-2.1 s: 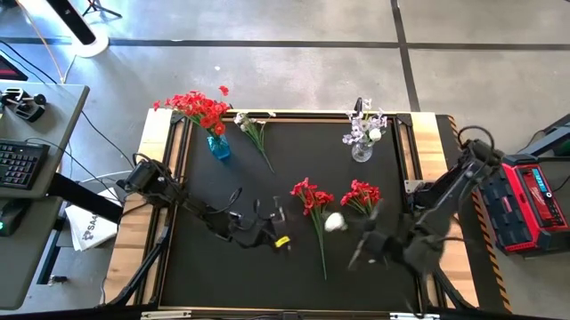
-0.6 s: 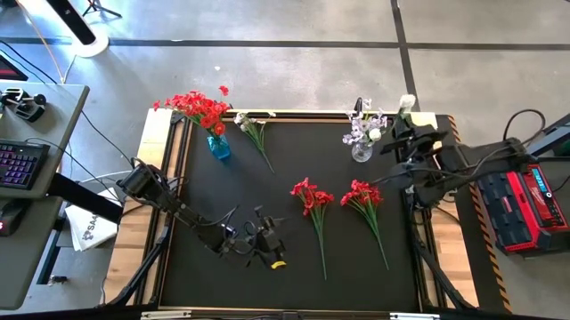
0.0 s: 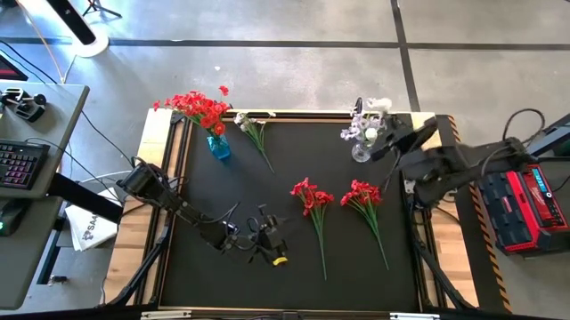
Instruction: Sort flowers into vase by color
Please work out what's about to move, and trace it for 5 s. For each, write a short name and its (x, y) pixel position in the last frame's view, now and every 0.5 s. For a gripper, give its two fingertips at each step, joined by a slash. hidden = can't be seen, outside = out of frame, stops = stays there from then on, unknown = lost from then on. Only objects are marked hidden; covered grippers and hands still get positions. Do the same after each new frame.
white rose stem: (382, 124) (378, 118) (376, 121) (368, 125) stops
white flower bunch: (255, 135) (255, 135) (255, 135) (255, 135) (255, 135) (255, 135) (255, 135) (255, 135) (255, 135) (254, 136) (270, 161)
left gripper: (289, 219)/(278, 223) (290, 219)/(279, 223) (291, 220)/(279, 223) (289, 216)/(277, 221) (284, 207)/(271, 215) (274, 193)/(268, 209) (268, 180)/(266, 201) (265, 157)/(261, 178) (265, 147)/(261, 162) (266, 153)/(264, 157) (267, 178)/(264, 183)
right gripper: (380, 134)/(383, 130) (370, 136)/(372, 132) (369, 140)/(370, 136) (368, 132)/(362, 143) (371, 129)/(362, 144) (373, 128)/(363, 141) (342, 172)/(344, 189) (322, 175)/(321, 195) (306, 159)/(304, 181) (301, 163)/(298, 182) (312, 194)/(311, 215)

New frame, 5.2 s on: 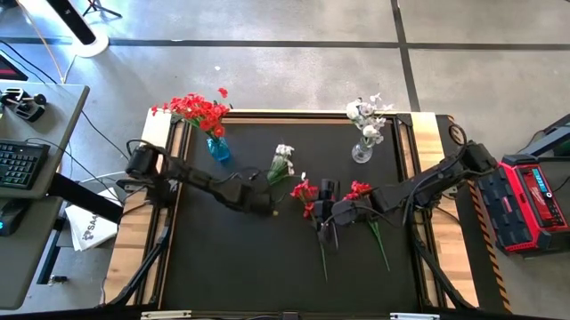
red flower bunch: (367, 212) (367, 212) (368, 212) (368, 212) (355, 217) (333, 214) (337, 216) (346, 219) (342, 217) (324, 205) (249, 157)
red flower bunch: (316, 218) (316, 218) (316, 218) (316, 218) (315, 218) (305, 221) stops
left gripper: (267, 188)/(265, 193) (263, 193)/(260, 203) (259, 197)/(256, 214) (255, 201)/(251, 224) (261, 202)/(256, 228) (283, 197)/(279, 227) (302, 196)/(297, 227) (318, 199)/(313, 227) (331, 205)/(327, 223) (314, 205)/(314, 210) (239, 171)/(241, 174)
right gripper: (316, 206)/(316, 228) (332, 209)/(334, 226) (348, 212)/(352, 224) (363, 215)/(370, 221) (360, 221)/(362, 226) (341, 217)/(341, 222) (339, 216)/(339, 220) (341, 216)/(341, 220) (339, 213)/(339, 220) (340, 207)/(341, 223) (352, 204)/(354, 224)

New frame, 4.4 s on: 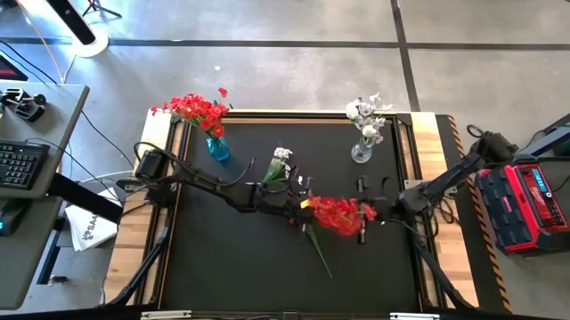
red flower bunch: (339, 215) (264, 167) (211, 127) (203, 121) (205, 124) (206, 124) (205, 122) stops
left gripper: (330, 212)/(329, 217) (254, 178)/(256, 181) (214, 143)/(216, 146) (211, 137)/(213, 140) (215, 137)/(217, 141) (214, 135)/(217, 139) (200, 119)/(210, 130) (198, 106)/(210, 122) (203, 117)/(216, 133) (206, 138)/(219, 154) (210, 160)/(215, 182)
right gripper: (338, 207)/(338, 223) (349, 205)/(352, 224) (348, 202)/(349, 223) (346, 202)/(346, 222) (346, 202)/(345, 222) (345, 201)/(344, 221) (344, 200)/(342, 219) stops

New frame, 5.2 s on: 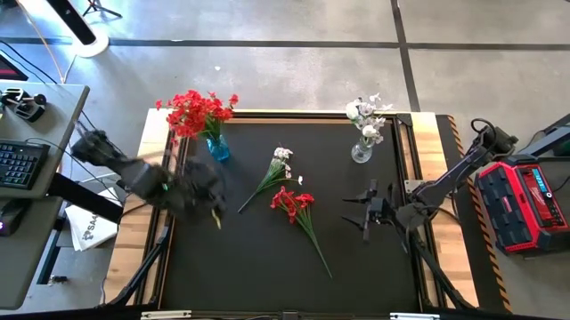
white flower bunch: (273, 175) (273, 175) (273, 174) (276, 176) (287, 177) (312, 181) (320, 203) (330, 197) (346, 184) (383, 145) (390, 130)
left gripper: (215, 176)/(215, 201) (237, 178)/(239, 198) (259, 179)/(263, 194) (266, 183)/(269, 192) (273, 186)/(275, 190) (293, 188)/(294, 193) (299, 204)/(299, 210) (293, 197)/(292, 214) (288, 191)/(287, 216) stops
right gripper: (341, 200)/(339, 216) (342, 201)/(341, 218) (342, 202)/(343, 220) (342, 202)/(342, 220) (339, 203)/(340, 221) (327, 207)/(332, 225) (320, 201)/(322, 218) (331, 199)/(331, 209) (346, 190)/(347, 194) (381, 154)/(383, 152) (386, 142)/(389, 139)

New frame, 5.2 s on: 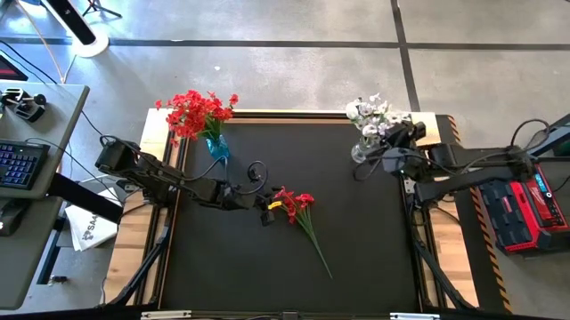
white flower bunch: (385, 130) (375, 121) (376, 118) (377, 119) (376, 120) (375, 120) stops
left gripper: (287, 192)/(285, 217) (287, 192)/(285, 217) (287, 192)/(285, 217) (287, 192)/(285, 217) (286, 193)/(284, 217) (285, 194)/(283, 219) (277, 204)/(274, 226) (273, 209)/(268, 230) stops
right gripper: (380, 144)/(383, 140) (370, 136)/(372, 132) (371, 131)/(373, 128) (379, 120)/(379, 124) (382, 113)/(378, 128) (372, 113)/(368, 129) (366, 133)/(362, 151) (349, 164)/(346, 181) (325, 192)/(322, 208) (304, 215)/(302, 228) (305, 215)/(304, 219)

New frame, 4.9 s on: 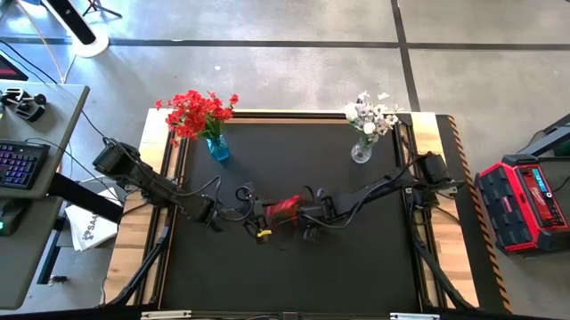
red flower bunch: (296, 216) (309, 205) (330, 204) (333, 204) (333, 205) (333, 205) (334, 207) (332, 209) (328, 209) (258, 160) (209, 126)
left gripper: (273, 204)/(269, 228) (269, 226)/(263, 246) (295, 223)/(289, 237) (318, 210)/(312, 231) (333, 205)/(326, 226) (333, 206)/(327, 224) (329, 210)/(327, 216) (326, 210)/(325, 214) (318, 207)/(317, 212) (246, 172)/(248, 176) (208, 144)/(212, 148)
right gripper: (302, 217)/(301, 221) (319, 207)/(318, 212) (333, 207)/(334, 212) (334, 206)/(335, 211) (335, 206)/(336, 211) (335, 206)/(336, 211) (335, 206)/(336, 211) (333, 202)/(336, 215) (335, 198)/(339, 219) stops

